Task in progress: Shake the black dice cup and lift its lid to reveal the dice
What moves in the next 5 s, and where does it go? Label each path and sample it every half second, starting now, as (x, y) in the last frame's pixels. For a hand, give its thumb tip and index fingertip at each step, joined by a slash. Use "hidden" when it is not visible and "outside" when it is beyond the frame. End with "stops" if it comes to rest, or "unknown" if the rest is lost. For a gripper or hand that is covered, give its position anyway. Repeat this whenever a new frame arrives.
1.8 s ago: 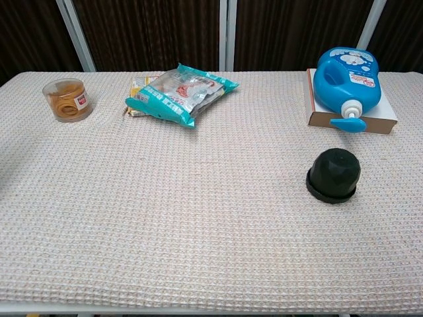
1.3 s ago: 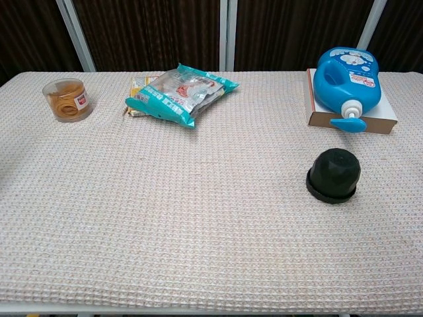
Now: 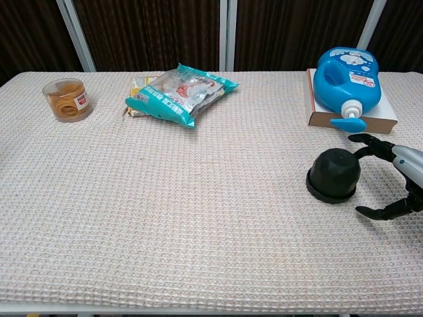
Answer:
black dice cup lid: (334, 174) (334, 174) (334, 174) (334, 174) (333, 172) (339, 162) (330, 133) (324, 104) (358, 114) hidden (363, 58)
black dice cup base: (331, 184) (331, 184) (331, 184) (330, 184) (330, 182) (335, 172) (323, 144) (315, 117) (352, 124) hidden (352, 74)
robot hand: (356, 209)/(348, 137) (341, 201)/(335, 133) (335, 206)/(329, 139) (332, 206)/(325, 140) (329, 201)/(326, 137) (334, 191)/(330, 138) (323, 168)/(327, 104) (316, 144)/(324, 71) (352, 145)/(349, 89) outside (350, 100)/(364, 20)

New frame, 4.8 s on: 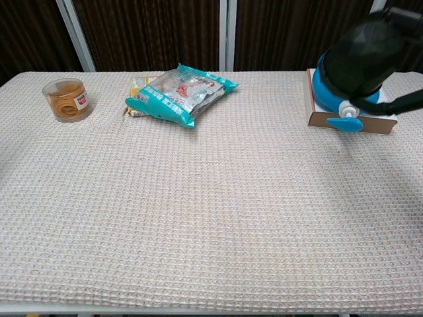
black dice cup lid: (363, 58) hidden (402, 73) (328, 85) (410, 63) (317, 87) (313, 93) (314, 94) (351, 95) (282, 134) (322, 162)
black dice cup base: (352, 74) hidden (395, 84) (321, 98) (401, 77) (310, 100) (307, 106) (309, 107) (345, 107) (278, 145) (319, 172)
robot hand: (350, 100)/(364, 20) outside (395, 111)/(406, 44) (326, 123)/(324, 54) (405, 104)/(418, 32) (309, 123)/(313, 56) (313, 128)/(308, 63) (312, 130)/(316, 64) (349, 130)/(353, 65) (280, 168)/(274, 106) (322, 193)/(310, 137)

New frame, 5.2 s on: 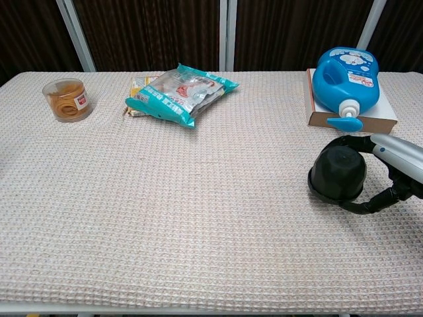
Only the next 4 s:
black dice cup lid: (338, 173) (335, 174) (336, 181) (335, 181) (339, 170) (366, 156) (396, 164) (391, 179) (391, 179)
black dice cup base: (335, 182) (332, 183) (331, 190) stops
robot hand: (339, 203)/(324, 149) (334, 203)/(321, 150) (338, 211)/(318, 137) (339, 203)/(322, 125) (344, 186)/(333, 106) (374, 173)/(367, 91) (412, 174)/(404, 91) (418, 174)/(406, 87) outside

